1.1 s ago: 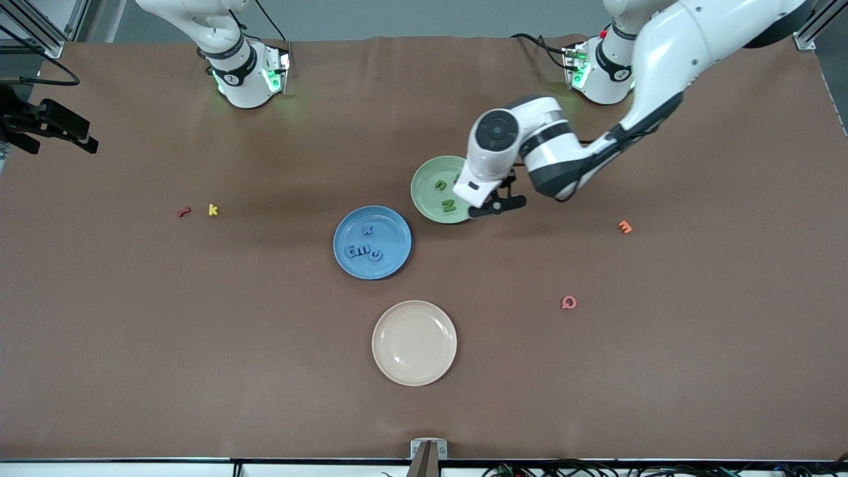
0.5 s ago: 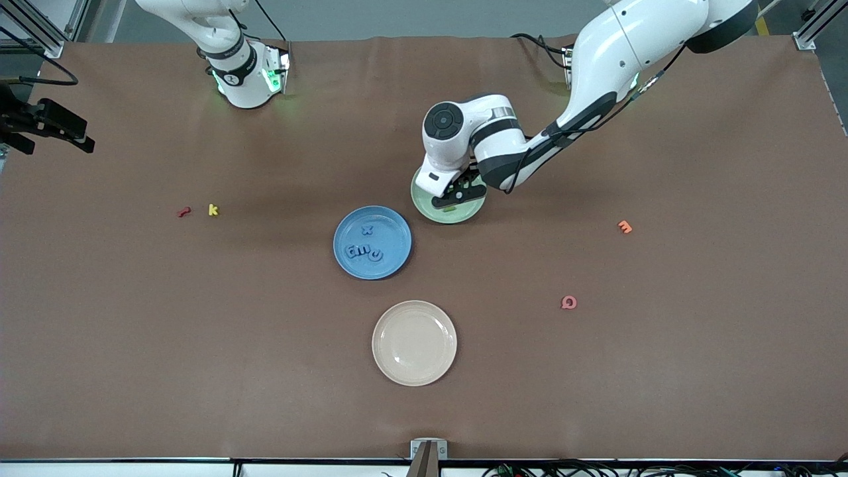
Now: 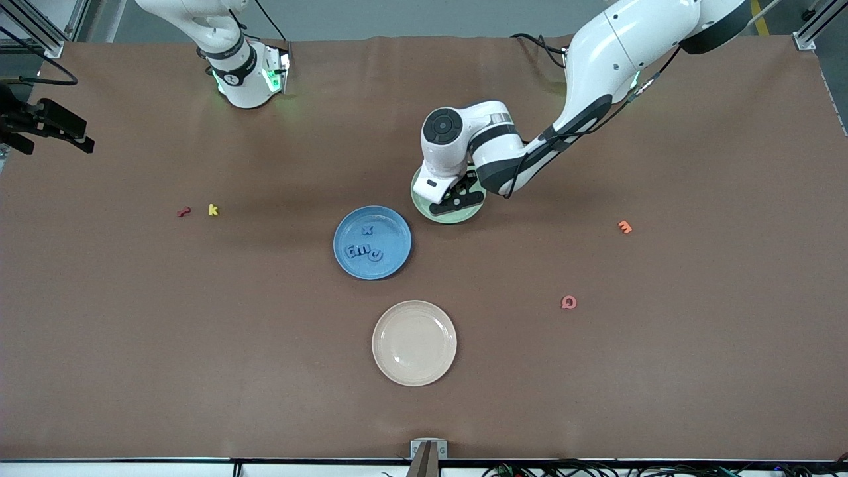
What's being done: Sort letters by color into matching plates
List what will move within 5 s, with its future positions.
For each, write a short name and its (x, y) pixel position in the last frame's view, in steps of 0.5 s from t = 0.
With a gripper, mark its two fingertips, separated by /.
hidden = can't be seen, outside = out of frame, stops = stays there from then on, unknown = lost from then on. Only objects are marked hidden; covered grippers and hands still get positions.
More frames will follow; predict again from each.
robot's left gripper: (443, 197)/(456, 194) (434, 200)/(464, 192) (438, 209)/(470, 199) (453, 214)/(489, 208) (504, 214)/(541, 213) (604, 230)/(645, 223) (714, 216)/(762, 210) (760, 206)/(813, 201) (761, 206)/(814, 201) (761, 201)/(816, 196) (766, 199)/(822, 194)

